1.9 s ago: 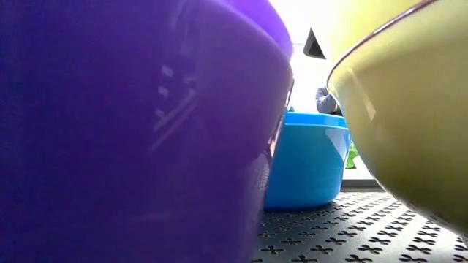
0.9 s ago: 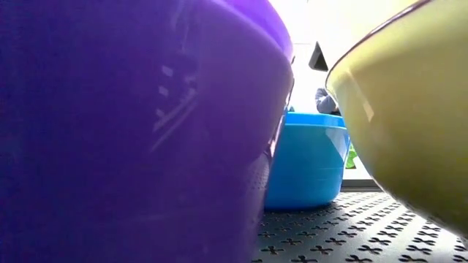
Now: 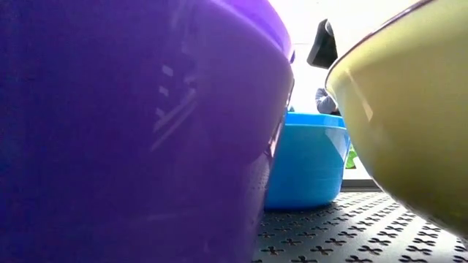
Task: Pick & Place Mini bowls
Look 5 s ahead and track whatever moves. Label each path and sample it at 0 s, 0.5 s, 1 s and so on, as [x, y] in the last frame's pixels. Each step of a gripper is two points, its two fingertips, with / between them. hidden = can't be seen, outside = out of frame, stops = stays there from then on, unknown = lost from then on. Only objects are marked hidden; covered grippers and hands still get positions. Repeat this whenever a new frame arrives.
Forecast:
black robot gripper: [380, 73]/[417, 62] outside outside outside outside [238, 47]/[260, 55] stops

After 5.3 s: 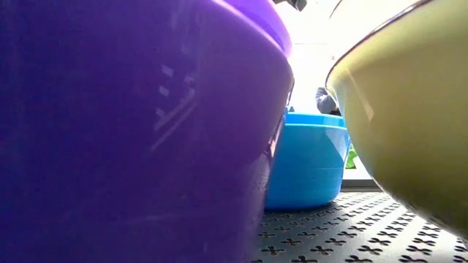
blue plastic bowl: hidden hidden hidden hidden hidden hidden [301, 40] [298, 64] [289, 73] [288, 80] [288, 81]
black robot gripper: [235, 45]/[257, 52] [235, 44]/[257, 51] [235, 43]/[257, 51] [237, 39]/[259, 47] outside outside [268, 13]/[274, 13] [263, 39]/[269, 39] [257, 50]/[263, 50] [256, 57]/[262, 57] [255, 57]/[263, 57]

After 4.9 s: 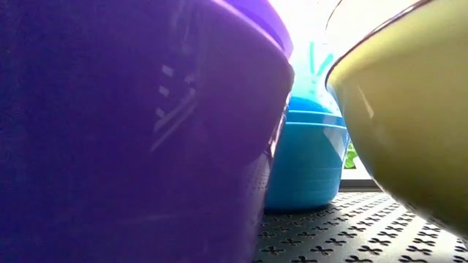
blue plastic bowl: [288, 80] [288, 82] [286, 110] [285, 135] [284, 147] stops

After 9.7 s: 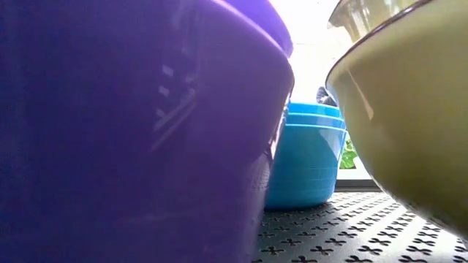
purple plastic bowl: hidden hidden hidden [139, 15] [139, 15] [139, 15] [138, 31] [135, 62] [133, 91] stops
stack of two purple bowls: [139, 127] [130, 131] stops
black robot gripper: outside outside outside outside outside outside outside [205, 26]/[238, 33] outside outside [275, 32]/[279, 34]

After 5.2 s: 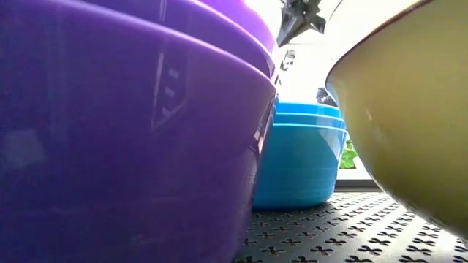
black robot gripper: [277, 45]/[280, 47] [273, 79]/[277, 81] [264, 121]/[269, 123] [264, 148]/[270, 149] [258, 138]/[264, 140] [250, 120]/[256, 123] [265, 131]/[272, 133] [259, 138]/[265, 139] [257, 147]/[263, 149] [256, 161]/[262, 162] [256, 159]/[262, 161]

